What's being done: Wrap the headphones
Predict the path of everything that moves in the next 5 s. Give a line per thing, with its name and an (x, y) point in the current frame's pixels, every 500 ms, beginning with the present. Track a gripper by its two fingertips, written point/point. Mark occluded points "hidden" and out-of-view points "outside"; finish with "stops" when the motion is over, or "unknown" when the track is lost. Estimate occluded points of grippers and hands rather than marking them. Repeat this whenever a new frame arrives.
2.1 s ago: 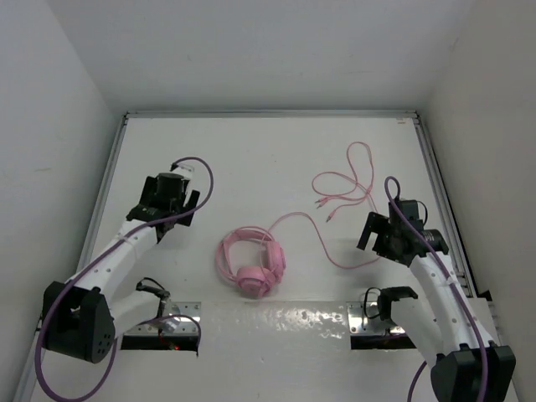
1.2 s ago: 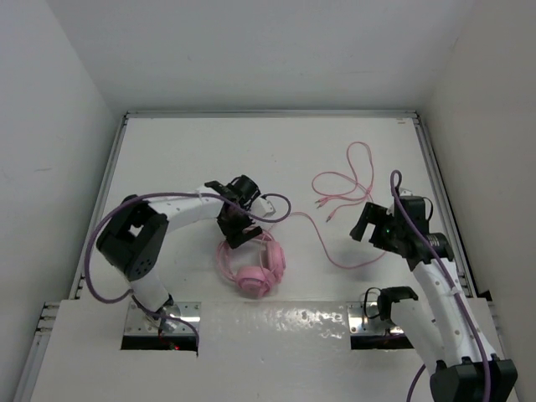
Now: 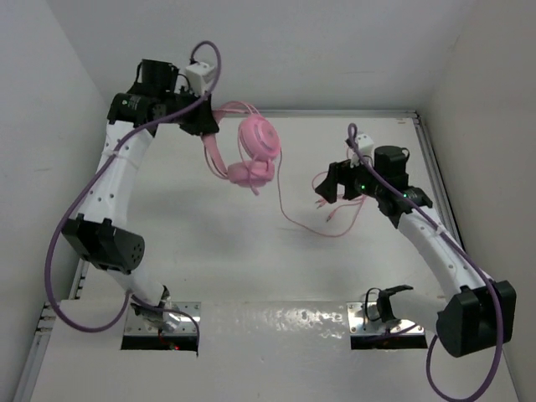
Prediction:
pink headphones with cable: (247, 149) (232, 112) (222, 88) (206, 88) (210, 117) (251, 159) (272, 166) (273, 133) (274, 100) (249, 82) (212, 72)
robot's left gripper: (216, 128)/(217, 128) (195, 114)/(196, 114) (188, 96)/(188, 96) (171, 97)/(172, 96) (168, 121)/(169, 121) (220, 147)/(221, 147) (245, 144)/(245, 144) (246, 98)/(247, 99) (240, 75)/(241, 75) (202, 56)/(203, 56) (170, 74)/(171, 74)
robot's right gripper: (317, 188)/(337, 180) (289, 206)/(310, 192) (285, 182)/(285, 182) (239, 220)/(239, 220) (232, 188)/(232, 188) (285, 121)/(285, 121) (303, 116)/(303, 116) (281, 173)/(300, 167) (275, 161)/(294, 161) (270, 158)/(270, 158) (232, 213)/(232, 213)

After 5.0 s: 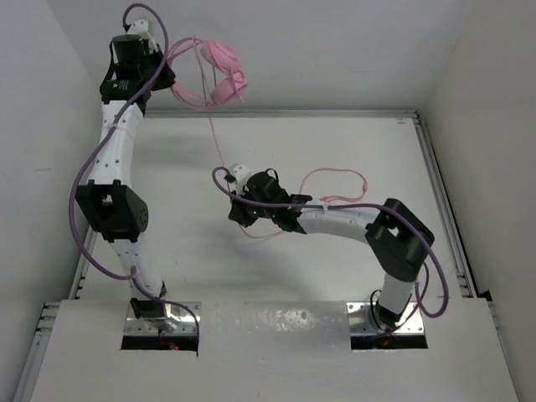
pink headphones with cable: (212, 72) (216, 129) (254, 157) (265, 144) (268, 119) (255, 94) (236, 68) (222, 83) (242, 154) (252, 157) (266, 154)
robot's left gripper: (170, 74)/(171, 74) (179, 111)/(180, 111) (229, 122)/(230, 123) (238, 111)/(239, 111) (238, 88)/(239, 89) (213, 63)/(214, 64) (206, 57)/(207, 57) (181, 77)/(182, 77) (214, 126)/(215, 127) (224, 122)/(225, 123) (237, 120)/(238, 121)
robot's right gripper: (232, 213)/(232, 213) (244, 189)/(244, 189) (299, 109)/(299, 109) (297, 115)/(310, 113) (286, 141)/(300, 139) (289, 158)/(295, 157) (272, 162)/(272, 162) (224, 216)/(224, 216) (239, 162)/(239, 162) (301, 133)/(301, 133) (300, 120)/(303, 119)

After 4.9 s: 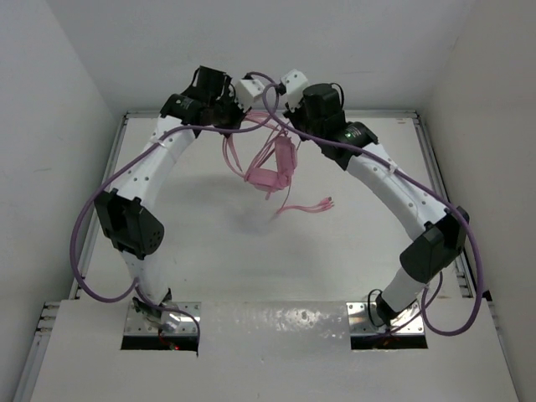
pink headphones with cable: (265, 157) (269, 141) (270, 131) (261, 111) (235, 91) (216, 85) (220, 82) (220, 80) (220, 71) (240, 122) (235, 154)
robot's left gripper: (236, 125)/(237, 126) (242, 107)/(243, 108) (244, 98)/(244, 98) (239, 85)/(240, 85) (207, 75)/(208, 75) (192, 86)/(193, 86) (191, 79)/(192, 78) (192, 72)/(193, 72) (192, 69)/(193, 68) (200, 116)/(202, 116) (204, 123)/(205, 123)
robot's right gripper: (302, 117)/(302, 117) (281, 161)/(297, 153) (276, 180)/(293, 174) (280, 186)/(284, 184) (261, 195)/(261, 195) (235, 192)/(235, 192) (260, 195)/(260, 195) (258, 201)/(263, 199) (245, 205)/(245, 205) (226, 196)/(226, 196) (262, 177)/(262, 177)

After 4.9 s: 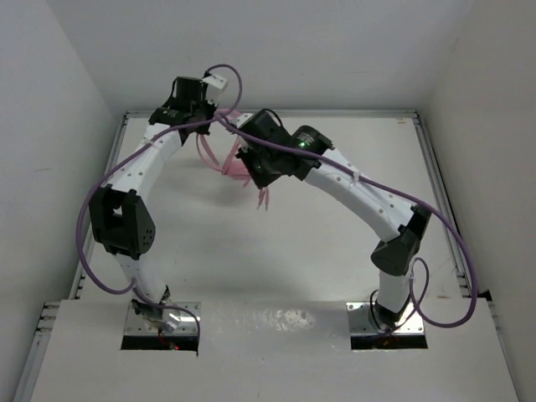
pink headphones with cable: (232, 151) (259, 174) (281, 176) (273, 166) (244, 148) (224, 154) (205, 157) (198, 154) (186, 156) (174, 159) (174, 159)
robot's left gripper: (203, 121)/(204, 122) (234, 142)/(235, 143) (256, 147)/(256, 148) (253, 143)/(254, 143) (214, 128)/(214, 128) (176, 147)/(177, 147) (165, 155)/(166, 155) (160, 156)/(160, 156) (149, 163)/(150, 163) (135, 176)/(147, 167) (110, 158)/(130, 149)
robot's right gripper: (257, 178)/(257, 178) (297, 140)/(297, 140) (336, 134)/(336, 134) (306, 165)/(316, 162) (297, 195)/(312, 189) (301, 210)/(317, 206) (303, 213)/(318, 209) (304, 215)/(319, 212) (303, 216)/(319, 213) (303, 213)/(319, 210) (315, 206)/(343, 203)

